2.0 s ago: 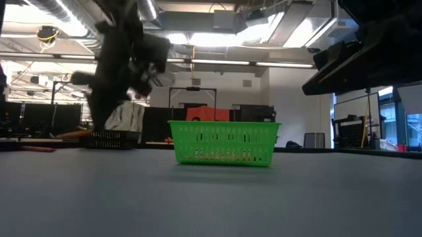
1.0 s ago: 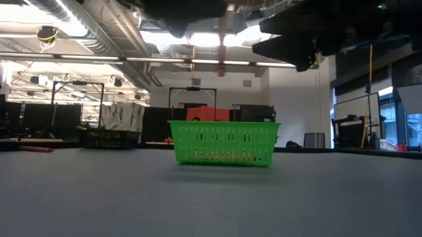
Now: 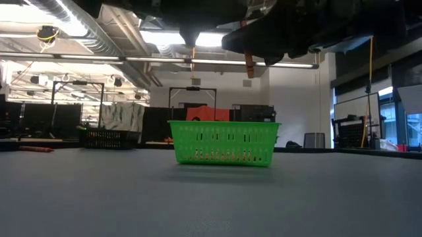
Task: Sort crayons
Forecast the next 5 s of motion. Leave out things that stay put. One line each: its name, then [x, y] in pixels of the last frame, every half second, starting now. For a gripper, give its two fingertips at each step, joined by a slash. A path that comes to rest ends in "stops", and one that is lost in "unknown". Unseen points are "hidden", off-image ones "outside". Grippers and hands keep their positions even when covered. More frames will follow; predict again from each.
orange crayon: [247, 46] [274, 36] [328, 31] hidden hidden hidden hidden hidden hidden hidden hidden
robot's left gripper: [243, 15]/[243, 12] [202, 19]/[200, 12] [158, 14]/[151, 2] [158, 15]/[152, 3] [159, 16]/[153, 4] [159, 16]/[153, 4] [171, 39]/[168, 31] [115, 87]/[113, 87] [71, 121]/[66, 122] [45, 139]/[37, 140] [43, 149]/[37, 150]
robot's right gripper: [224, 42]/[223, 44] [248, 38]/[248, 38] [360, 41]/[357, 43] outside outside outside [351, 98]/[340, 95] [310, 108]/[303, 104] [308, 117]/[302, 112] stops

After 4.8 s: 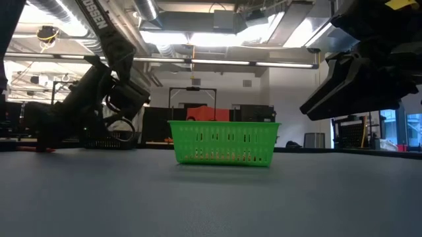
red crayon: [37, 149] [42, 149] [60, 131] [125, 81] [182, 56] [239, 30] [241, 23] [239, 37] [223, 84] [219, 117] [204, 146]
robot's left gripper: [45, 148]/[37, 149] [42, 150]/[42, 150] [73, 128]/[73, 128] [130, 76]/[130, 76] [197, 12]/[197, 12] [236, 8]/[236, 8] [240, 0]/outside [177, 22]/[174, 16] [141, 71]/[137, 67] [129, 81]/[123, 76] [132, 73]/[126, 68]
robot's right gripper: [308, 118]/[302, 113] [308, 118]/[302, 113] [308, 116]/[301, 112] [303, 76]/[291, 77] [255, 46]/[253, 56] [232, 31]/[231, 45] [226, 33]/[226, 33] [227, 53]/[227, 53] [218, 95]/[218, 96] [221, 118]/[221, 118] [243, 88]/[239, 93]

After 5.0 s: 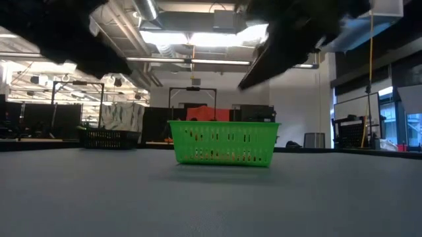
dark red crayon: hidden hidden hidden hidden hidden hidden hidden [17, 110] [159, 50] [216, 34] [222, 52]
robot's left gripper: [132, 73]/[126, 68] [138, 43]/[133, 37] [30, 83]/[24, 76] outside outside outside outside outside [149, 62]/[149, 62] [211, 45]/[211, 45] [220, 43]/[221, 43]
robot's right gripper: [243, 88]/[239, 93] [303, 46]/[282, 53] [316, 19]/[290, 33] [327, 35]/[295, 46] [323, 35]/[293, 45] [323, 36]/[293, 47] [323, 37]/[293, 47] [312, 20]/[285, 34] [258, 16]/[242, 41] [237, 11]/[227, 31] [226, 10]/[224, 13]

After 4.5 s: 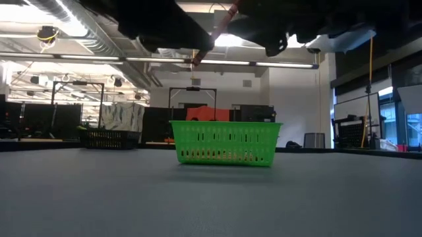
dark red crayon: [216, 34] [222, 52] [228, 71] [232, 86] hidden hidden hidden hidden hidden hidden hidden
robot's left gripper: [211, 45]/[211, 45] [220, 43]/[221, 43] [211, 56]/[212, 52] [146, 86]/[142, 86] [143, 78]/[139, 79] [140, 81]/[137, 81] [127, 88]/[122, 84] [1, 107]/[3, 105] outside outside outside
robot's right gripper: [237, 11]/[227, 31] [226, 10]/[224, 13] [223, 21]/[223, 22] [227, 81]/[227, 81] [232, 115]/[231, 116] [239, 77]/[233, 82] [253, 33]/[241, 39] [279, 53]/[262, 61] [282, 61]/[265, 67] [283, 65]/[266, 71] [282, 64]/[265, 70]

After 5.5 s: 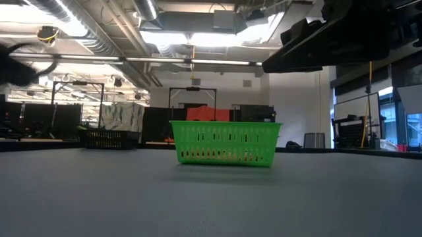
olive green crayon: hidden [56, 88] [99, 98] [116, 106] [112, 116] hidden hidden hidden hidden hidden hidden
robot's left gripper: outside [69, 89]/[69, 88] [116, 96]/[116, 96] [125, 105]/[125, 105] [120, 116]/[120, 116] [123, 104]/[125, 106] [103, 87]/[100, 85] outside outside outside outside
robot's right gripper: [282, 64]/[265, 70] [276, 61]/[261, 67] [282, 75]/[266, 79] [286, 93]/[271, 94] [280, 96]/[267, 97] [280, 96]/[267, 97] [280, 95]/[267, 96] stops

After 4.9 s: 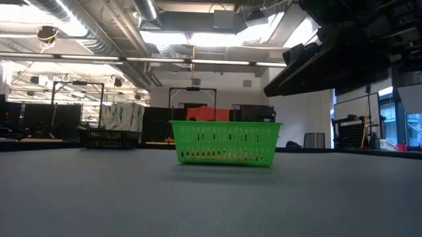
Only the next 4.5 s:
robot's right gripper: [279, 92]/[266, 94] [279, 92]/[266, 94] [278, 87]/[265, 90] [278, 87]/[265, 90] [278, 87]/[265, 90] [277, 88]/[264, 91] [277, 89]/[265, 91] [277, 92]/[265, 94] [274, 100]/[261, 100] [274, 100]/[261, 101]

